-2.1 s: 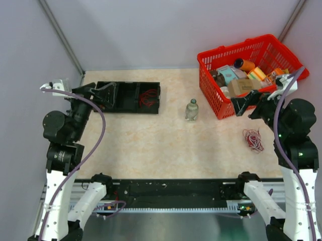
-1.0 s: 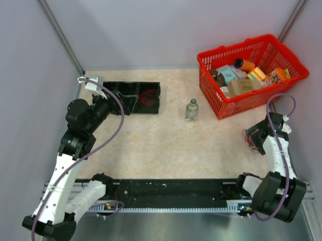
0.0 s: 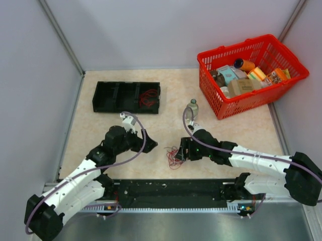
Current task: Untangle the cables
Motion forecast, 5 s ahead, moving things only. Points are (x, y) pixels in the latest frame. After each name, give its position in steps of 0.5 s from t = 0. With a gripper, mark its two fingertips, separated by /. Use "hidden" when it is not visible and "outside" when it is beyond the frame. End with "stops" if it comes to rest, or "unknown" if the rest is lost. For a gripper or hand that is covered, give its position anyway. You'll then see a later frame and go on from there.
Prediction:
tangled bundle of red, white and grey cables: (174, 157) (175, 157) (175, 158) (178, 154) (184, 148) (190, 148) (202, 147) (216, 144) stops
thin red cable: (174, 157) (174, 157) (175, 158) (176, 153) (167, 140) (144, 128) (122, 105) (82, 109) (73, 111) (147, 136) (158, 142)
thin red cable: (174, 157) (175, 157) (175, 158) (178, 154) (184, 148) (190, 148) (202, 144) (216, 141) stops
thin red cable: (174, 157) (175, 157) (175, 158) (178, 154) (184, 148) (190, 148) (202, 145) (216, 143) stops
robot's left gripper: (144, 141)/(157, 143) (164, 157)/(168, 158) (171, 157)/(172, 157) (176, 154)/(176, 154) (135, 121)/(135, 121) (71, 91)/(71, 91) (43, 69)/(43, 69) (30, 59)/(30, 59) (80, 69)/(80, 69) (126, 109)/(126, 109) (152, 139)/(152, 139)
robot's right gripper: (176, 157)/(185, 156) (178, 155)/(183, 153) (177, 156)/(182, 154) (177, 152)/(180, 152) (195, 148)/(195, 148) (201, 151)/(201, 151) (213, 153)/(213, 153) (226, 153)/(226, 153) (222, 151)/(223, 151) (220, 150)/(220, 150) (224, 149)/(224, 149)

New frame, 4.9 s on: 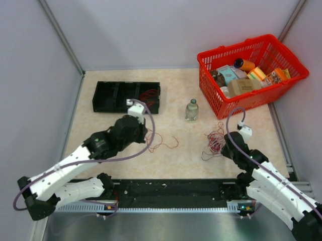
tangled bundle of red, white and grey cables: (215, 143) (215, 143) (213, 142) (213, 142) (212, 142) (212, 142) (211, 142) (210, 141) (208, 142) (199, 146) (190, 151)
thin red cable: (157, 141) (163, 152) (163, 152) (163, 154) (163, 142) (150, 95) (148, 98) stops
thin red cable: (216, 139) (215, 140) (214, 139) (214, 138) (213, 138) (212, 138) (211, 138) (210, 137) (208, 137) (198, 142) (188, 147)
thin red cable: (215, 142) (215, 142) (213, 141) (213, 141) (212, 141) (212, 141) (211, 141) (210, 140) (208, 141) (199, 145) (190, 150)
robot's left gripper: (147, 131)/(147, 131) (157, 151)/(164, 154) (155, 154)/(168, 161) (158, 159)/(166, 166) (159, 143)/(159, 143) (158, 93)/(158, 93) (152, 94)/(153, 94) (147, 94)/(154, 93) (145, 96)/(156, 95) (171, 141)/(181, 146) (173, 140)/(182, 142)
robot's right gripper: (224, 148)/(224, 149) (223, 149)/(224, 149) (221, 148)/(222, 148) (220, 148)/(221, 148) (220, 147)/(220, 147) (219, 147)/(220, 147) (219, 146)/(219, 146) (218, 146)/(219, 146) (218, 146)/(218, 146) (199, 150)/(199, 150) (196, 153)/(196, 153)

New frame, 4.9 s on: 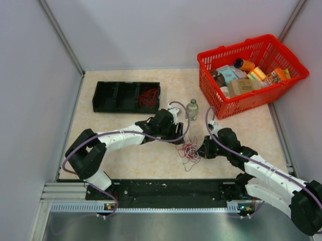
tangled bundle of red, white and grey cables: (190, 151) (190, 151) (191, 150) (195, 144) (199, 144) (202, 144) (206, 143) stops
thin red cable: (188, 148) (187, 147) (187, 146) (164, 131) (123, 118) (110, 108) (139, 137) (142, 154) (147, 157) (151, 157) (152, 157)
thin red cable: (190, 150) (190, 149) (191, 149) (198, 143) (200, 142) (202, 142) (206, 141) stops
robot's left gripper: (175, 139)/(184, 142) (168, 140)/(178, 140) (172, 141)/(172, 141) (118, 113)/(118, 113) (31, 106)/(31, 106) (86, 92)/(86, 92) (127, 122)/(127, 122) (137, 144)/(137, 144) (130, 160)/(136, 157) (133, 160)/(148, 154) (138, 162)/(150, 159)
robot's right gripper: (195, 153)/(196, 153) (196, 153)/(196, 153) (200, 151)/(200, 151) (216, 148)/(216, 148) (222, 148)/(222, 148) (219, 146)/(219, 146) (226, 145)/(226, 145) stops

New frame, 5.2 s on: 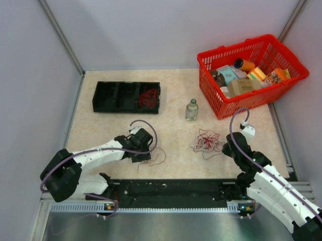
thin red cable: (152, 158) (151, 138) (149, 102) (150, 98) (150, 98) (149, 97) (151, 97) (155, 100) (156, 102) (156, 102) (153, 99)
robot's left gripper: (141, 160)/(149, 159) (145, 145)/(145, 145) (139, 89)/(139, 89) (144, 90)/(144, 90) (143, 93)/(146, 93) (139, 94)/(147, 94) (132, 87)/(146, 86) (152, 85)/(165, 86) (152, 109)/(166, 108) (162, 114)/(172, 108) (161, 109)/(161, 109)

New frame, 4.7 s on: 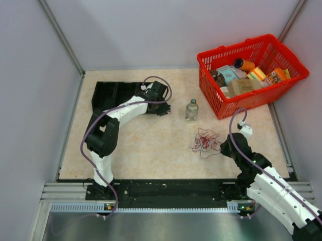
tangled bundle of red, white and grey cables: (206, 143) (206, 143) (206, 143) (206, 143) (200, 143) (188, 150) (180, 156) (180, 156) (181, 153) (190, 144) (203, 144)
thin red cable: (156, 102) (151, 97) (148, 95) stops
thin red cable: (206, 141) (206, 141) (206, 141) (206, 141) (200, 140) (188, 147) (179, 153) (178, 153) (178, 148) (168, 134) (133, 126)
robot's left gripper: (167, 112)/(169, 111) (153, 102)/(153, 102) (144, 97)/(144, 97) (147, 106)/(148, 105) (136, 103)/(147, 98) (167, 144)/(175, 146) (176, 147)/(183, 152) (179, 149)/(181, 150) (180, 149)/(180, 149) (130, 107)/(130, 107) (45, 100)/(45, 100)
robot's right gripper: (222, 145)/(222, 145) (222, 145)/(222, 145) (222, 145)/(222, 145) (222, 145)/(222, 145) (219, 145)/(219, 145) (193, 154)/(194, 154) (191, 155)/(191, 155) (192, 155)/(192, 155) (193, 154)/(193, 154) (209, 148)/(209, 148) (222, 147)/(222, 147)

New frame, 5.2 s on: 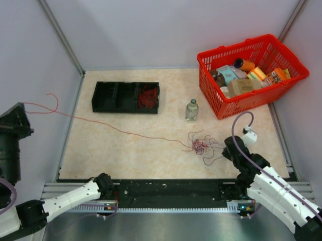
tangled bundle of red, white and grey cables: (204, 146) (214, 147) (222, 148) (220, 147) (217, 147) stops
thin red cable: (121, 130) (115, 125) (111, 133) (140, 137) (175, 150) (180, 155) (186, 156) (188, 155) (192, 155) (196, 155) (197, 155)
robot's left gripper: (22, 101)/(22, 101) (10, 96)/(10, 96) outside (65, 100)/(65, 100) (142, 132)/(142, 132) (169, 151)/(169, 151) (192, 153)/(193, 154) (198, 155)/(201, 159) (199, 156)/(202, 159) (195, 157)/(200, 162) (196, 160)/(196, 160)
robot's right gripper: (226, 149)/(226, 149) (239, 152)/(240, 152) (248, 150)/(248, 150) (241, 147)/(241, 148) (234, 146)/(234, 146) (230, 144)/(230, 144) stops

